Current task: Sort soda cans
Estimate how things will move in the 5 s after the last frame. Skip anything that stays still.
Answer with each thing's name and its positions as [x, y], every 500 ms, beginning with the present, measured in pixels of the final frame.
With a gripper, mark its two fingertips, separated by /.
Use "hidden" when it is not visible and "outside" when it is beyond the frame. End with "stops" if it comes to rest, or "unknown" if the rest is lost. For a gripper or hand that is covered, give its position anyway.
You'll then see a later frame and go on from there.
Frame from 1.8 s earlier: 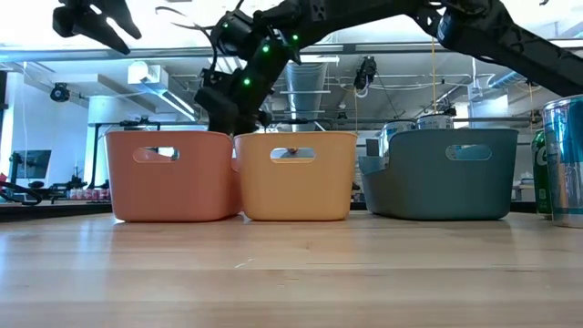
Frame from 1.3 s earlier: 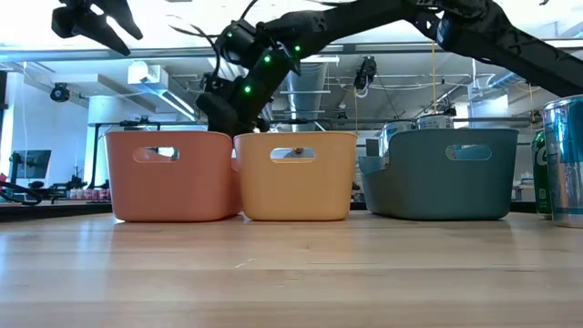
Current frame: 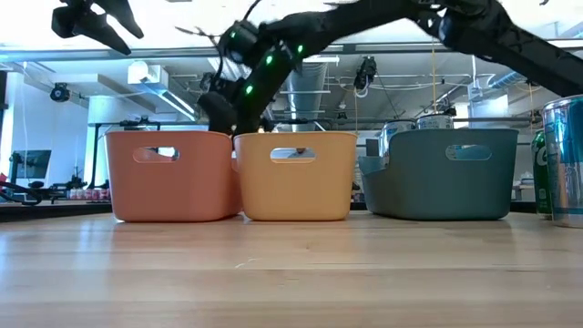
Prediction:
yellow plastic bin: [296, 176] [296, 176] [296, 176] [296, 176] [304, 168] [306, 172] stops
right gripper: [213, 155]/[228, 157] [261, 130]/[269, 127] [288, 137]/[296, 132] [300, 152]/[303, 147] [312, 130]/[315, 128] [314, 134]/[316, 131] [314, 136]/[316, 132] [315, 136]/[318, 133] [317, 137]/[319, 133] [319, 136]/[321, 132] [320, 124]/[323, 120]

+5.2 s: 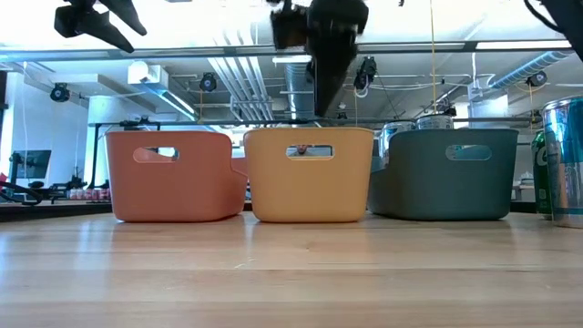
slim blue and silver can: [573, 161] [573, 161] [573, 161] [573, 161] [573, 161] [573, 161] [573, 161] [573, 161] [554, 121] [482, 39] [366, 24]
left gripper: [134, 52]/[146, 35] [140, 48]/[152, 31] [152, 44]/[164, 26] [168, 42]/[181, 22] [184, 43]/[200, 25] [194, 44]/[211, 26] [194, 44]/[211, 26] [194, 44]/[211, 26] [199, 41]/[215, 23] [218, 34]/[230, 13] [274, 27]/[277, 1]
right gripper: [321, 117]/[324, 112] [328, 39]/[334, 36] [361, 25]/[366, 22] [425, 32]/[431, 28] [494, 53]/[493, 48] [543, 75]/[538, 69] [556, 102]/[546, 95] [565, 123]/[546, 118] [560, 85]/[534, 83] [497, 0]/[471, 0] [387, 0]/[366, 0]

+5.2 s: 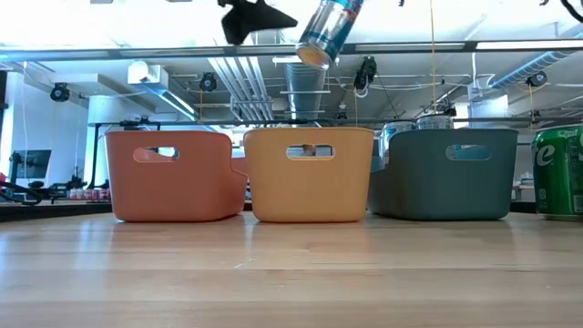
slim blue and silver can: [333, 18] [316, 20] [311, 24] [298, 22] [275, 15] [210, 0] [187, 27] [175, 39] [180, 34] [185, 14] [190, 0]
left gripper: [298, 24]/[296, 0] [319, 20]/[312, 0] [317, 16]/[312, 0] [308, 20]/[299, 0] [288, 13]/[276, 0] [223, 0]/[202, 0] [203, 14]/[182, 8] [192, 27]/[172, 16] [198, 19]/[176, 11] [202, 7]/[178, 4] [205, 0]/[180, 0]
right gripper: [355, 0]/[335, 0] [343, 0]/[321, 0] [338, 0]/[316, 0] [327, 0]/[305, 0] [309, 0]/[286, 0] outside [217, 11]/[230, 0] [201, 32]/[211, 0] [191, 25]/[199, 0] [191, 22]/[195, 0] [194, 22]/[196, 0]

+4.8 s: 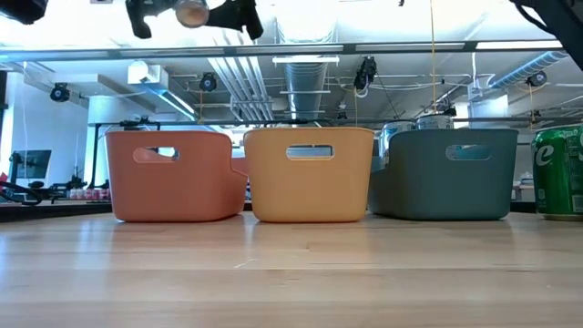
slim blue and silver can: [189, 0] [198, 3] [220, 18] [224, 24] [227, 34] [226, 35] [222, 27] [226, 32] [198, 76] [171, 132] [165, 157]
left gripper: [204, 0]/[179, 0] [208, 0]/[184, 3] [216, 0]/[198, 13] [219, 0]/[203, 19] [221, 2]/[207, 36] [215, 2]/[204, 33] [215, 5]/[207, 40] [219, 6]/[208, 37] [195, 52]/[177, 68] [177, 114]/[156, 114] [171, 141]/[156, 136]
right gripper: [192, 22]/[193, 0] [203, 25]/[208, 7] [231, 39]/[244, 38] [239, 48]/[251, 47] [248, 61]/[260, 56] [248, 65]/[260, 59] [243, 56]/[256, 53] [247, 60]/[260, 56] [263, 29]/[266, 53] [286, 20]/[291, 49] [297, 25]/[299, 54]

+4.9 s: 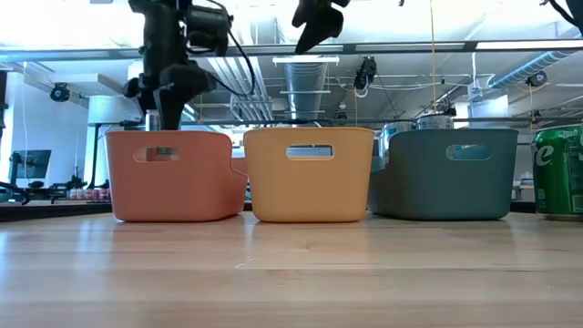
slim blue and silver can: [164, 155] [167, 164] [169, 168] [169, 171] stops
left gripper: [170, 138]/[156, 133] [174, 151]/[159, 144] [176, 155]/[161, 149] [179, 158]/[161, 152] [181, 147]/[163, 145] [181, 117]/[166, 119] [211, 49]/[195, 63] [220, 13]/[207, 31] stops
right gripper: [294, 26]/[297, 54] [306, 23]/[304, 54] [312, 20]/[309, 52] [317, 8]/[314, 43] [331, 5]/[328, 39] [353, 15]/[356, 37] [399, 69]/[425, 68] [436, 88]/[477, 89] [438, 104]/[482, 105] [441, 121]/[486, 120] [442, 137]/[487, 137]

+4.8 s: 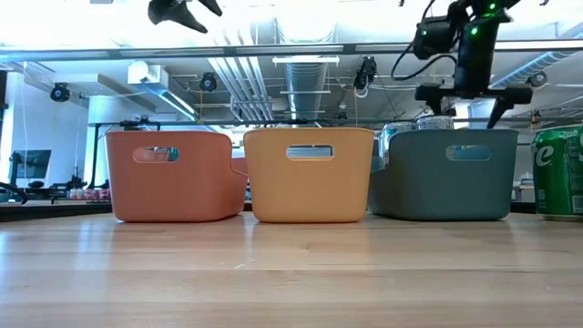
slim blue and silver can: [467, 172] [467, 172] [467, 172] [467, 172] [480, 161] [486, 109] [433, 56] [366, 28] [336, 20] [321, 14] hidden
left gripper: [221, 15]/[207, 33] [219, 12]/[205, 30] [219, 11]/[205, 29] [218, 12]/[204, 30] [214, 11]/[203, 29] [226, 4]/[219, 13] [266, 0]/[264, 13] [315, 2]/[315, 25] [335, 2]/[327, 23] [333, 0]/[319, 18] outside
right gripper: [442, 130]/[488, 129] [443, 148]/[484, 147] [448, 156]/[481, 155] [453, 158]/[479, 158] [469, 142]/[498, 142] [473, 89]/[506, 88] [424, 35]/[454, 37] [362, 5]/[388, 13] [334, 0]/[359, 7] [321, 0]/[345, 2] outside

